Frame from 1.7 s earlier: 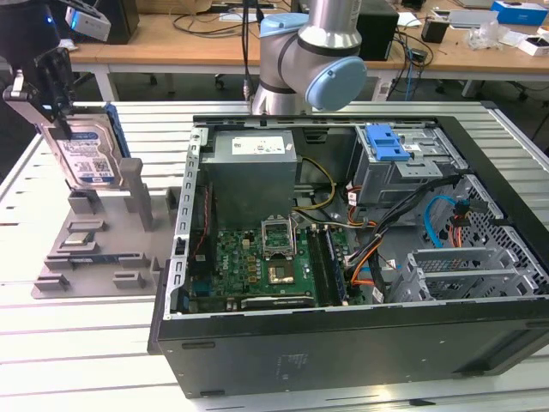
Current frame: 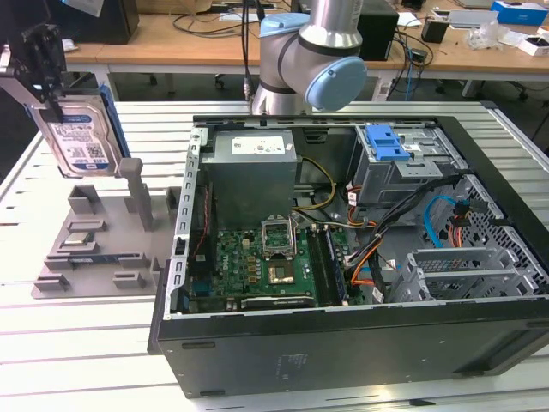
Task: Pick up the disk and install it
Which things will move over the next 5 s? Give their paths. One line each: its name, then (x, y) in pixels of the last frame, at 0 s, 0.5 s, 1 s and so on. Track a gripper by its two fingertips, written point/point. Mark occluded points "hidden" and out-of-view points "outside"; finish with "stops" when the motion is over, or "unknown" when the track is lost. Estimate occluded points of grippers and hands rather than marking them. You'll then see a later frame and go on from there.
hard disk in blue caddy: (79, 133) (77, 128) (75, 124) (72, 119) (70, 114) (68, 110) (66, 105) (64, 100) (62, 94) (57, 84) (53, 75)
black two-finger gripper: (53, 122)/(60, 112) (50, 117)/(57, 107) (47, 111)/(55, 102) (44, 106)/(52, 97) (41, 101)/(49, 92) (39, 96)/(47, 87) (37, 91)/(44, 82) (34, 86)/(42, 78) (31, 80)/(39, 72) (26, 69)/(33, 61) (21, 58)/(28, 51)

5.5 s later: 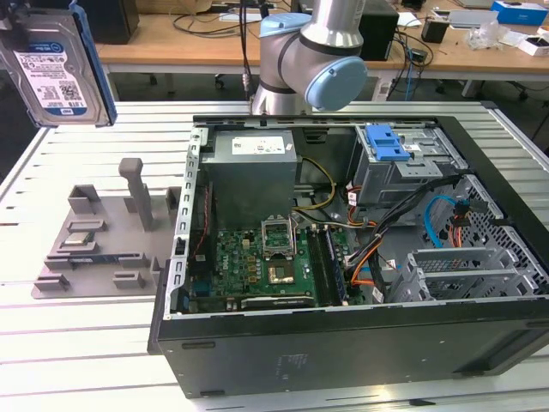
hard disk in blue caddy: (50, 68) (47, 61) (44, 54) (41, 47) (39, 40) (39, 40) (42, 40) (48, 40) (57, 40) (75, 40) (91, 40)
black two-finger gripper: (16, 50)/(24, 42) (13, 42)/(20, 35) (9, 34)/(17, 28) (5, 26)/(13, 19) (2, 18)/(10, 11) (2, 18)/(10, 11) (5, 18)/(13, 11) (11, 18)/(20, 11) (21, 18)/(28, 11) (42, 18)/(49, 12) (59, 19)/(66, 12)

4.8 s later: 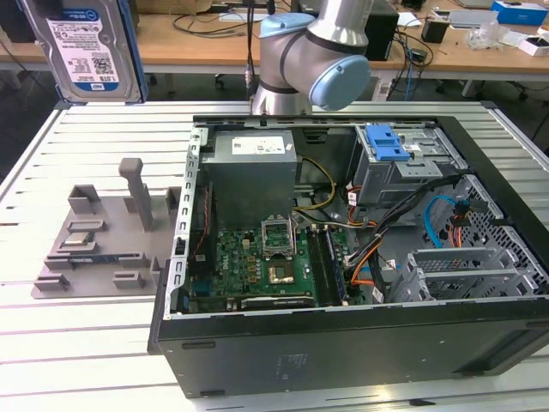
hard disk in blue caddy: (84, 40) (102, 40) (119, 40) (134, 41) (150, 41) (165, 41) (179, 41) (193, 41) (206, 41) (219, 41) (229, 41)
black two-finger gripper: (51, 19)/(58, 12) (71, 19)/(78, 12) (90, 19)/(96, 12) (107, 19)/(112, 12) (124, 20)/(129, 13) (140, 20)/(144, 13) (156, 20)/(159, 13) (171, 21)/(173, 14) (184, 21)/(187, 14) (198, 21)/(200, 14) (209, 21)/(210, 14)

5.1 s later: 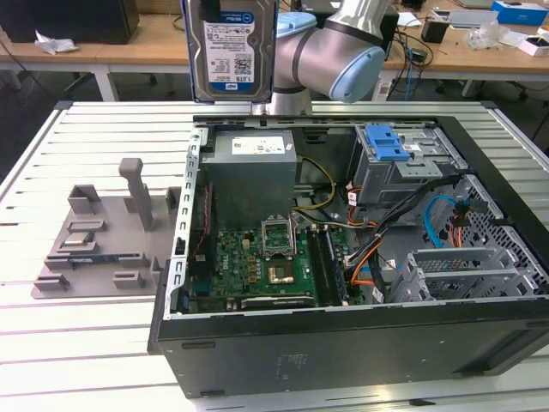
hard disk in blue caddy: (231, 41) (243, 41) (257, 42) (267, 42) (279, 42) (289, 42) (299, 43) (302, 48) (303, 53) (305, 58) (306, 62)
black two-finger gripper: (210, 21)/(212, 15) (222, 22)/(224, 15) (238, 22)/(239, 15) (249, 22)/(249, 15) (261, 22)/(261, 15) (272, 23)/(272, 16) (284, 23)/(284, 16) (286, 28)/(286, 21) (288, 33)/(287, 25) (289, 38)/(288, 29) (290, 42)/(289, 34)

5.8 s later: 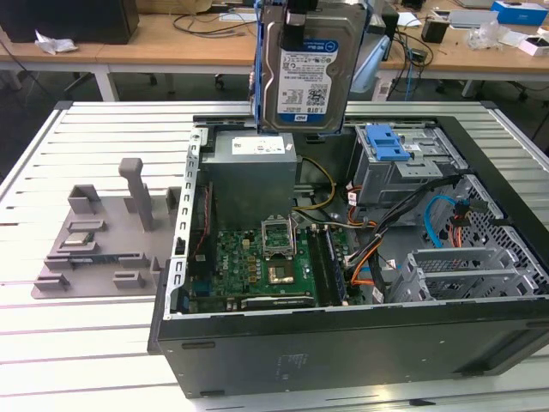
hard disk in blue caddy: (309, 69) (310, 73) (312, 78) (314, 82) (317, 88) (318, 93) (320, 99) (323, 107) (326, 114) (330, 126) (335, 139)
black two-finger gripper: (292, 50)/(291, 41) (293, 55)/(292, 46) (294, 60)/(293, 50) (295, 64)/(295, 55) (297, 70)/(296, 60) (298, 76)/(297, 66) (300, 83)/(298, 73) (302, 92)/(300, 81) (305, 100)/(303, 88) (307, 112)/(306, 99) (311, 126)/(309, 112)

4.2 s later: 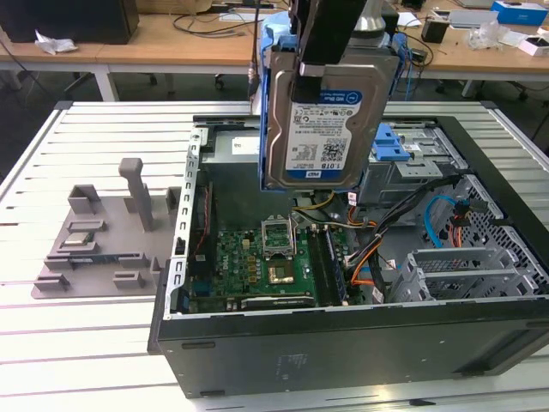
hard disk in blue caddy: (327, 117) (332, 131) (336, 143) (341, 158) (346, 171) (348, 175) (358, 177) (381, 176) (412, 175) (442, 174) (472, 173)
black two-finger gripper: (305, 103)/(304, 91) (309, 118)/(307, 105) (312, 131)/(310, 117) (317, 148)/(314, 132) (320, 162)/(317, 146) (321, 167)/(318, 150) (332, 170)/(328, 153) (359, 170)/(353, 153) (395, 169)/(386, 152) (430, 169)/(419, 152) (464, 168)/(451, 151)

